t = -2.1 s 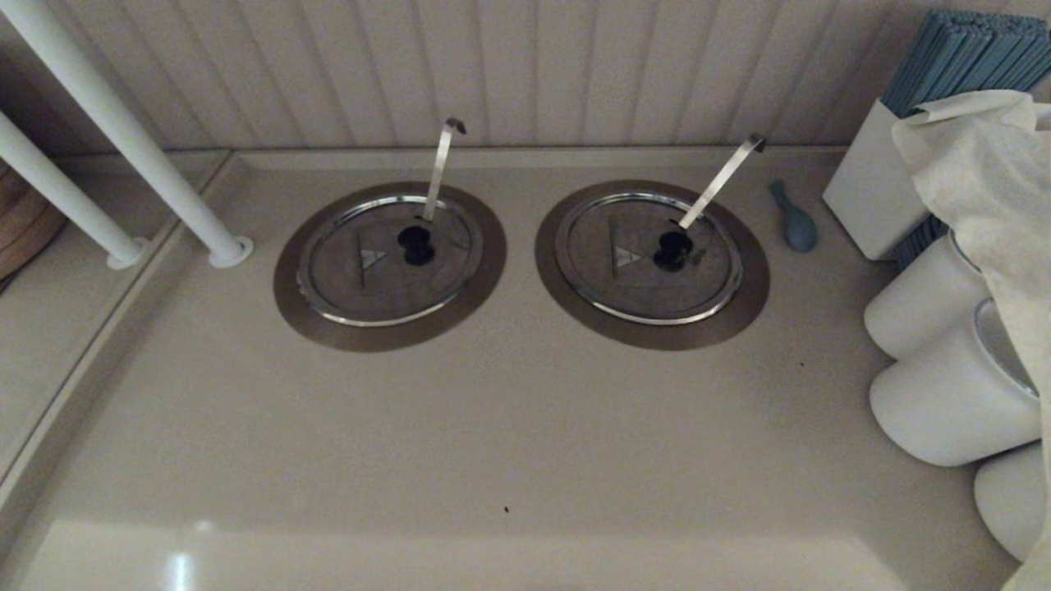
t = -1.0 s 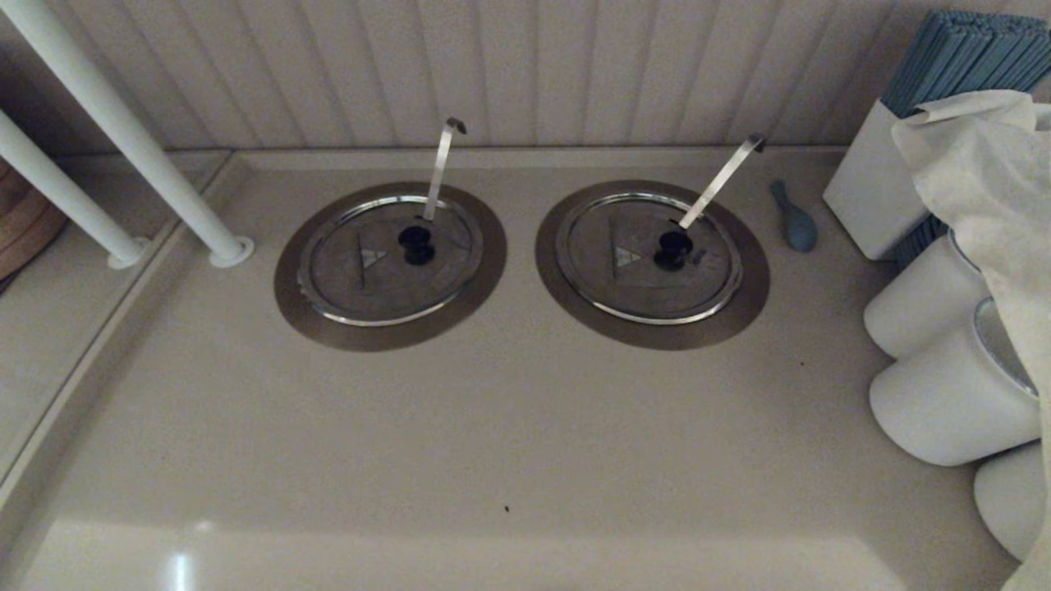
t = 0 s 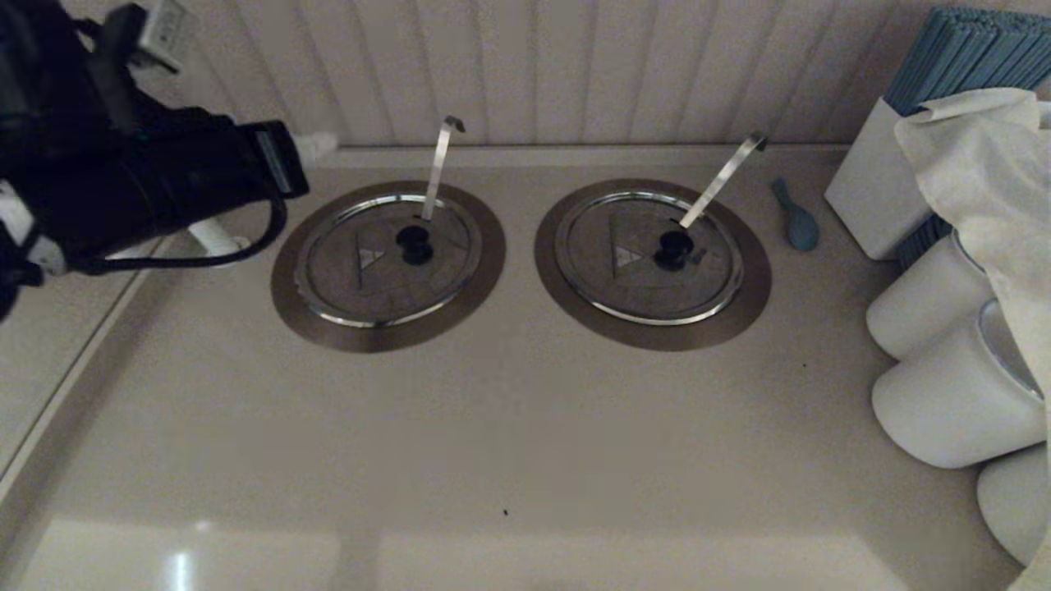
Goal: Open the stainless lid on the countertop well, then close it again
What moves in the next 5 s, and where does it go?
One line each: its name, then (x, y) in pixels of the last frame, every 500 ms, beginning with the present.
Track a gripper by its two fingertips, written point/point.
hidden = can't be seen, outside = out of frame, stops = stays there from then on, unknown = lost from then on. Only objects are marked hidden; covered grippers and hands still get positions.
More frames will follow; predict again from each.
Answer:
hinged stainless lid with black knob: (402, 251) (402, 251) (402, 251) (402, 251) (402, 251) (400, 247) (390, 237) (371, 233) (350, 232) (342, 231) hidden
robot's left gripper: (301, 145)/(326, 142) (327, 208)/(388, 208) (362, 220)/(433, 217) (366, 232)/(437, 224) (370, 238)/(442, 231) (357, 234)/(430, 226) (342, 224)/(418, 215) (309, 207)/(389, 195) (224, 170)/(314, 162) (81, 78)/(195, 66) (280, 98)/(370, 64)

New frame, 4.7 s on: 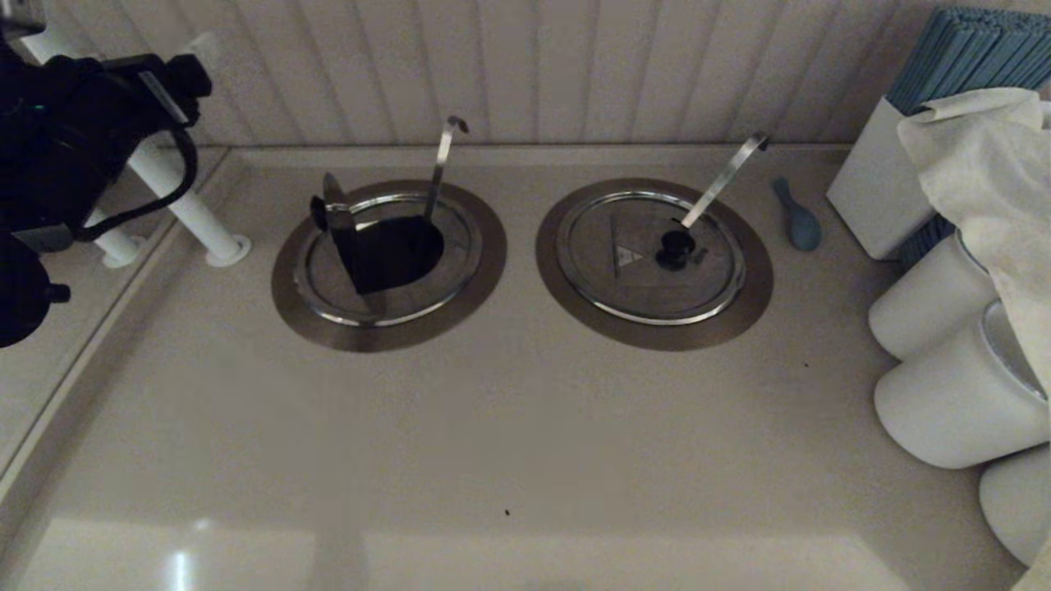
hinged stainless lid with black knob: (342, 231) hidden hidden (307, 251) stops
steel ladle with hooked handle: (437, 174) (437, 174) (437, 174) (437, 174) (437, 174) (437, 174) (436, 173) (428, 169) (421, 166) (418, 166) (407, 167)
robot's left gripper: (108, 67)/(218, 49) (352, 138)/(438, 107) (361, 190)/(445, 179) (288, 163)/(377, 146) (383, 203)/(460, 195) (401, 187)/(473, 183) (409, 192)/(477, 188) (423, 191)/(459, 188) (428, 173)/(432, 172) (426, 185)/(429, 184) (413, 194)/(417, 194)

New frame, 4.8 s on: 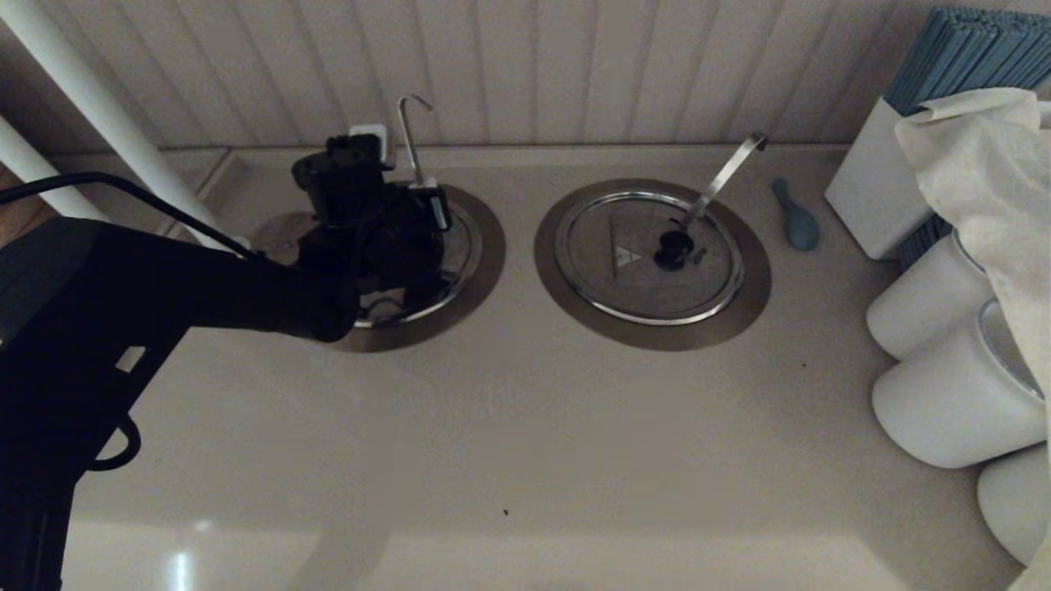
steel ladle with hooked handle: (415, 166) (395, 169) (374, 173) (360, 175) (369, 169) (378, 163) (380, 162) (364, 174) (349, 183) (343, 175) (361, 172)
robot's left gripper: (427, 195)/(431, 195) (406, 189)/(410, 188) (400, 183)/(403, 183) (375, 196)/(378, 196) (359, 190)/(363, 190) (390, 171)/(394, 170) (404, 170)/(407, 170) (395, 196)/(398, 196) (370, 219)/(373, 219) (346, 194)/(351, 194) (383, 187)/(386, 187)

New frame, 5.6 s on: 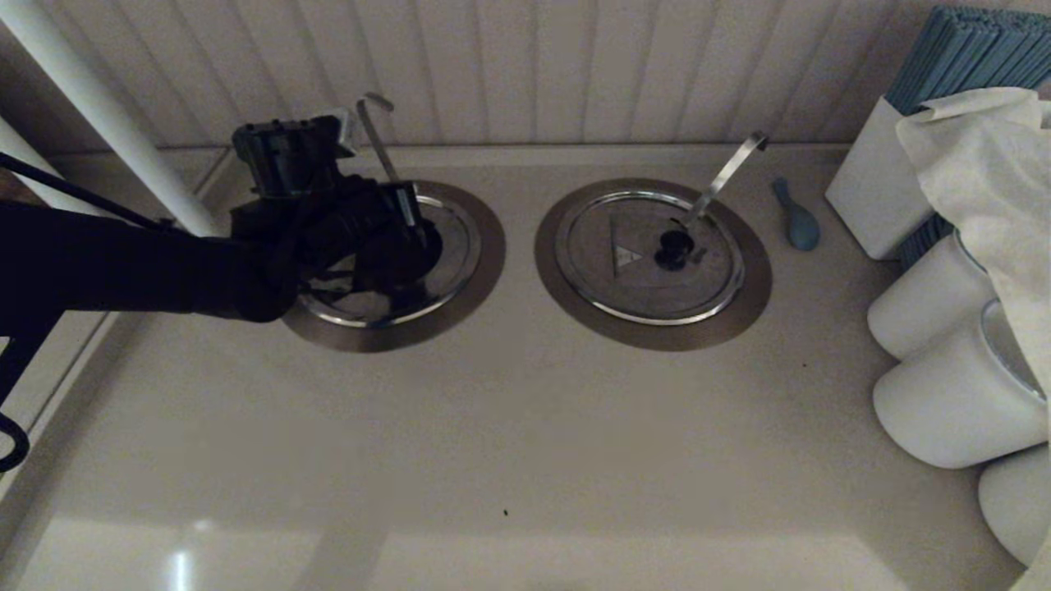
steel ladle with hooked handle: (389, 169) (366, 179) (353, 179) (393, 177) (420, 176) (435, 176) stops
robot's left gripper: (407, 189)/(410, 188) (390, 209)/(393, 209) (359, 195)/(362, 195) (403, 207)/(406, 207) (389, 198)/(425, 197) (354, 178)/(414, 173) (266, 188)/(346, 165) (183, 241)/(266, 187) (198, 267)/(263, 213) (236, 272)/(295, 226) (242, 257)/(301, 210)

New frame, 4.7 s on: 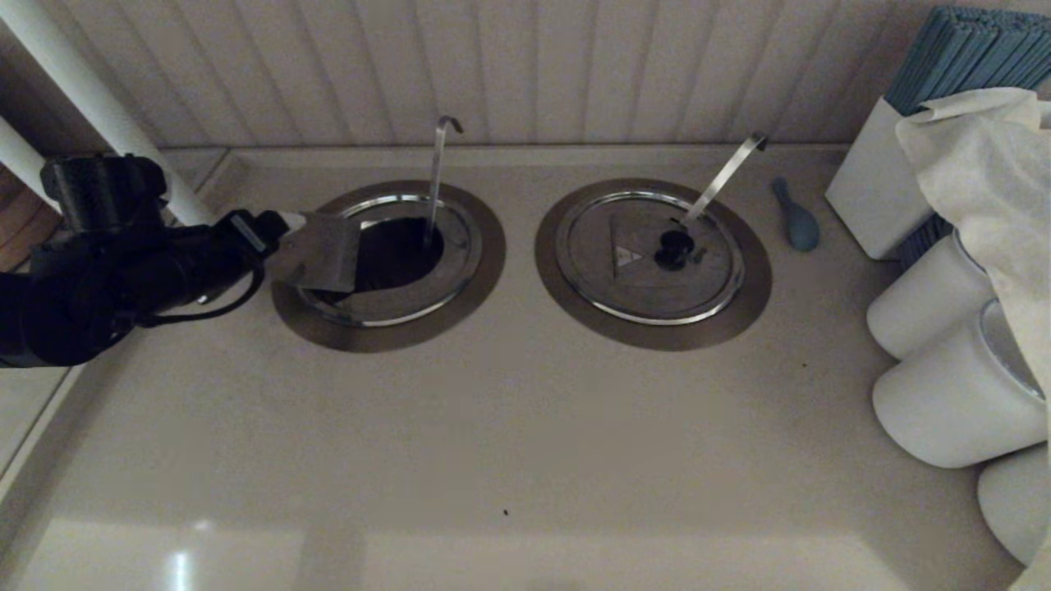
hinged stainless lid with black knob: (307, 251) (309, 250) (316, 245) (327, 239) (373, 236) (402, 251) stops
robot's left gripper: (239, 267)/(298, 221) (248, 253)/(307, 207) (269, 238)/(328, 192) (299, 227)/(357, 177) (343, 238)/(405, 188) (340, 231)/(406, 183) (275, 240)/(348, 220) (14, 372)/(19, 371) outside outside outside

